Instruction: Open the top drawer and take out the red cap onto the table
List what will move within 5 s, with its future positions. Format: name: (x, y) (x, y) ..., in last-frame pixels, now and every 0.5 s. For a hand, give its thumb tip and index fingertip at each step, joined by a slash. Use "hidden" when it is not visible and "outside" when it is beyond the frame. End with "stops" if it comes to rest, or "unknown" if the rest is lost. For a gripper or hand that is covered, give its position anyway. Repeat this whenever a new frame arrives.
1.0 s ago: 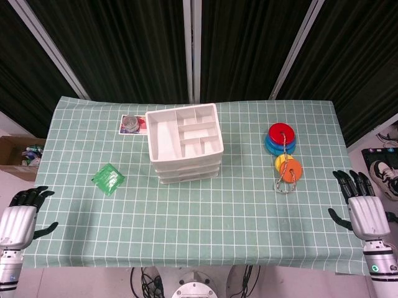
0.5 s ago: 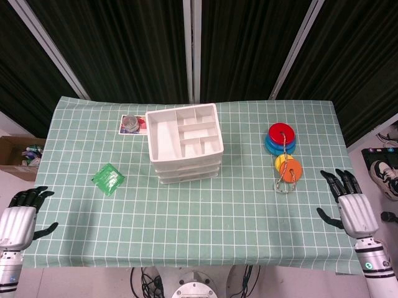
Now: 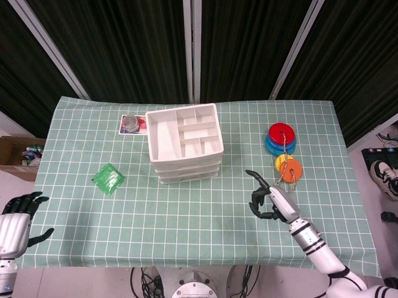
red cap: hidden hidden hidden hidden hidden hidden hidden hidden (170, 174) (172, 184) (172, 186)
clear plastic top drawer: (185, 147) (185, 147) (185, 146) (183, 147) (183, 153) (184, 158) (184, 160) (184, 161) (186, 171) (187, 181) (188, 183)
left robot hand: (53, 230)/(49, 198) (50, 230)/(45, 199) (48, 230)/(42, 199) (47, 230)/(42, 199) (49, 230)/(43, 199) (48, 231)/(42, 201) (48, 232)/(42, 201) (48, 232)/(43, 201) (47, 232)/(42, 202) (47, 232)/(41, 201) (45, 233)/(38, 202)
right robot hand: (251, 206)/(246, 171) (201, 199)/(193, 169) (186, 196)/(178, 166) (185, 194)/(175, 167) (187, 199)/(176, 174) (193, 215)/(180, 184) (202, 219)/(187, 185) (205, 201)/(192, 173) (206, 207)/(192, 187) (212, 222)/(196, 191) (208, 215)/(188, 190)

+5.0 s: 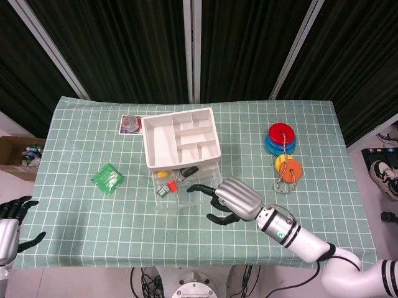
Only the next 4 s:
red cap: (172, 186) (172, 186) (172, 186) (173, 187) (181, 191) (219, 212) (221, 226) (204, 226) (206, 225)
right robot hand: (208, 215)/(188, 190) (185, 199)/(167, 180) (183, 195)/(169, 179) (178, 192)/(169, 181) (186, 196)/(177, 185) (225, 217)/(215, 206) (229, 228)/(217, 217) (235, 218)/(220, 198) (294, 201)/(287, 173)

